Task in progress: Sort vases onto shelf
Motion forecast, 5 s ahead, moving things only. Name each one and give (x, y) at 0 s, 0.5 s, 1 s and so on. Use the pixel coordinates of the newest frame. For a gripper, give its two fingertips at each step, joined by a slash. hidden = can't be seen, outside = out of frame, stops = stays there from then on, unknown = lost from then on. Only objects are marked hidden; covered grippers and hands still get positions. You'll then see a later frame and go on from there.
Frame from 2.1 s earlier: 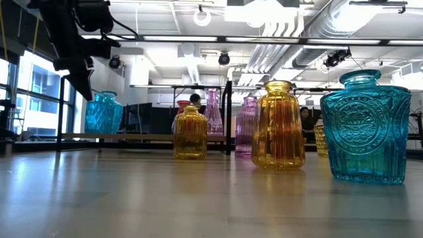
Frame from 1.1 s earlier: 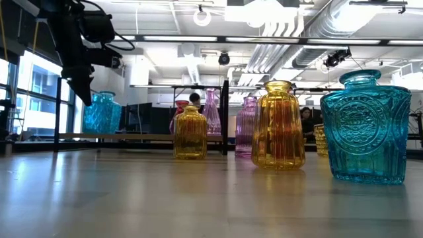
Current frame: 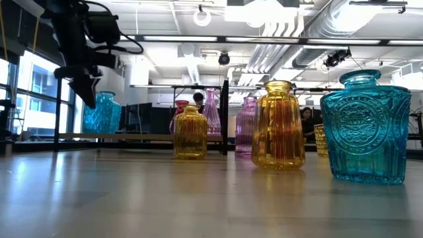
robot's left gripper: (93, 108)/(93, 108) (94, 112)/(94, 112) (95, 111)/(95, 111) (94, 111)/(94, 111) (94, 111)/(94, 111) (90, 110)/(90, 110) (138, 36)/(138, 36) outside outside outside outside
robot's right gripper: outside outside outside outside outside outside outside outside (214, 3)/(216, 9) (241, 41)/(246, 45) (305, 57)/(310, 57)

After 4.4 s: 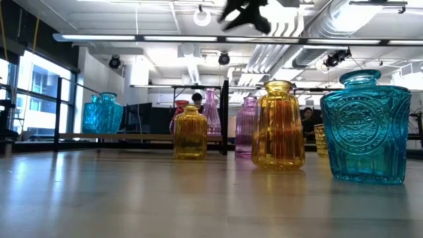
small yellow ribbed vase: (190, 133) (190, 133) (190, 133) (190, 133) (190, 133) (190, 133) (190, 133) (190, 133) (184, 123) (178, 114) (172, 107)
robot's left gripper: outside outside (166, 24)/(164, 20) (180, 50)/(176, 44) (192, 82)/(190, 78) (196, 98)/(195, 96) (190, 100)/(189, 98) (191, 106)/(191, 104) (195, 121)/(194, 119) (185, 114)/(185, 114) (171, 78)/(171, 78)
robot's right gripper: (219, 24)/(223, 30) (304, 59)/(308, 59) (309, 30)/(314, 32) (324, 8)/(328, 11) outside outside stops

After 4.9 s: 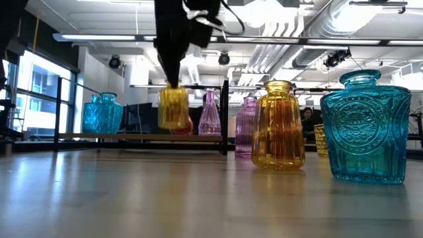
small yellow ribbed vase: (173, 106) (165, 110) (157, 113) (149, 116) (146, 116) (146, 104) (145, 67) (131, 43) (143, 79) (144, 97) (141, 111)
robot's left gripper: (172, 86)/(172, 86) (156, 79)/(156, 79) (152, 86)/(153, 86) (151, 103)/(151, 103) (150, 105)/(150, 105) (149, 92)/(150, 92) (141, 50)/(142, 50) (129, 35)/(130, 34) (141, 70)/(142, 69) (137, 87)/(138, 87) (139, 100)/(140, 100)

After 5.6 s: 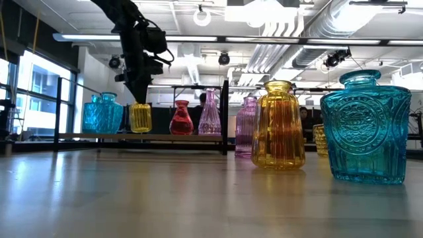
robot's left gripper: (142, 104)/(143, 104) (144, 106)/(146, 106) (143, 106)/(144, 106) (143, 101)/(147, 100) (145, 94)/(149, 93) (168, 33)/(171, 30) (129, 8)/(132, 3) (70, 3)/outside (6, 7)/outside outside outside
robot's right gripper: outside outside outside outside outside outside (299, 28)/(302, 34) outside/(233, 3) outside outside/(251, 0) outside

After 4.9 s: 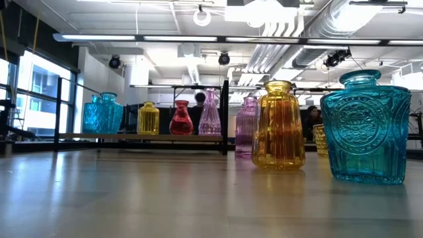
purple bulb-shaped vase: hidden hidden hidden hidden hidden hidden (73, 70) (165, 89) (194, 104) (195, 108) (203, 109)
robot's left gripper: outside outside outside outside outside outside (73, 51)/(72, 50) (160, 75)/(160, 75) (188, 90)/(188, 89) (189, 95)/(190, 95) (197, 95)/(197, 95)

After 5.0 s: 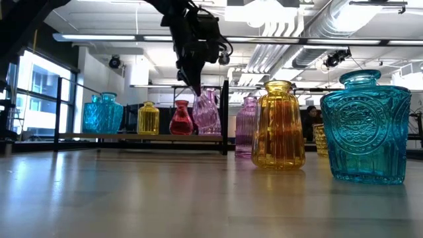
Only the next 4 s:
purple bulb-shaped vase: (203, 109) (206, 113) (206, 113) (206, 113) (206, 113) (207, 114) stops
robot's left gripper: (197, 95)/(197, 95) (199, 99)/(199, 98) (199, 99)/(199, 98) (200, 99)/(200, 98) (201, 100)/(202, 99) (203, 101)/(204, 100) (203, 101)/(204, 100) (202, 101)/(203, 99) (207, 90)/(209, 88)

